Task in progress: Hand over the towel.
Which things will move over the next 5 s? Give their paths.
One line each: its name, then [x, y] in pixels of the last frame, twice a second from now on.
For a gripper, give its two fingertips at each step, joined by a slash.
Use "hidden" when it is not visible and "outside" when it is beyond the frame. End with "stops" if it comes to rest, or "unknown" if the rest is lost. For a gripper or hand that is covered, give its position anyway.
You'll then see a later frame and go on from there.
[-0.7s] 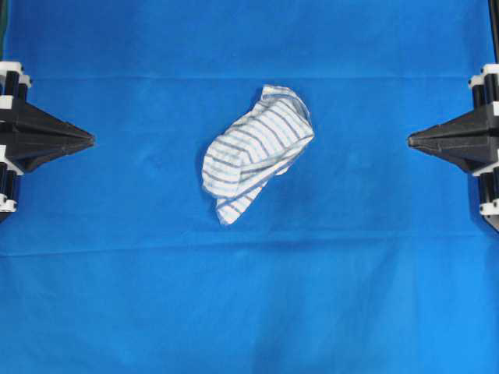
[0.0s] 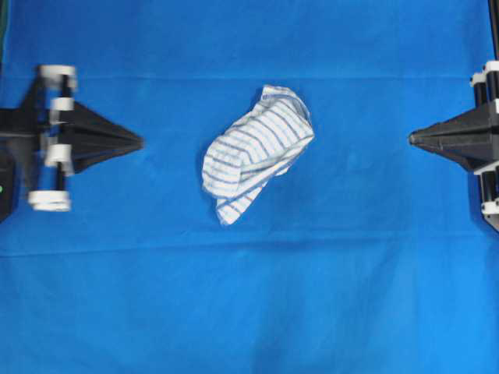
white towel with blue stripes: [257, 151] [259, 150] [262, 149] [263, 153] [254, 151] [245, 149] [244, 154] [242, 157] [230, 155] [217, 153] [244, 154]
left gripper: [143, 140]/[143, 145] [190, 159]/[195, 174] [236, 178]/[246, 203] [232, 171]/[236, 184] [223, 151]/[227, 167] [216, 133]/[219, 151] [217, 134]/[221, 152] [219, 136]/[223, 154] [219, 139]/[223, 157] [220, 142]/[223, 159] [210, 136]/[211, 166]
right gripper: [409, 137]/[409, 141] [405, 139]/[405, 143] [401, 142]/[401, 146] [400, 143]/[400, 147] [402, 143]/[402, 146] [401, 140]/[402, 148] [377, 133]/[377, 160] [295, 130]/[295, 175] [266, 138]/[266, 173] [237, 146]/[236, 170] [266, 148]/[264, 172]

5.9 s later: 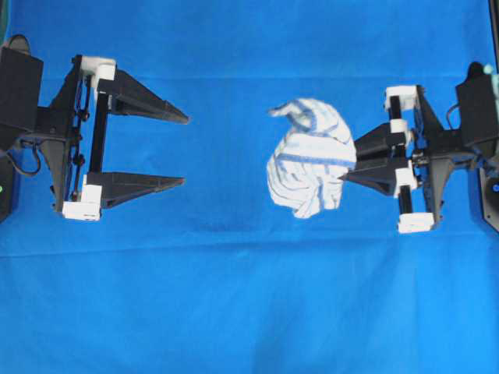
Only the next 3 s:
white towel with blue stripes: [311, 157] [289, 156] [267, 154] [253, 153] [252, 152] stops
right gripper: [343, 150]/[339, 177] [311, 148]/[308, 171] [280, 146]/[276, 165] [274, 137]/[271, 158] [307, 119]/[304, 149] [340, 100]/[337, 140] [359, 89]/[357, 135]

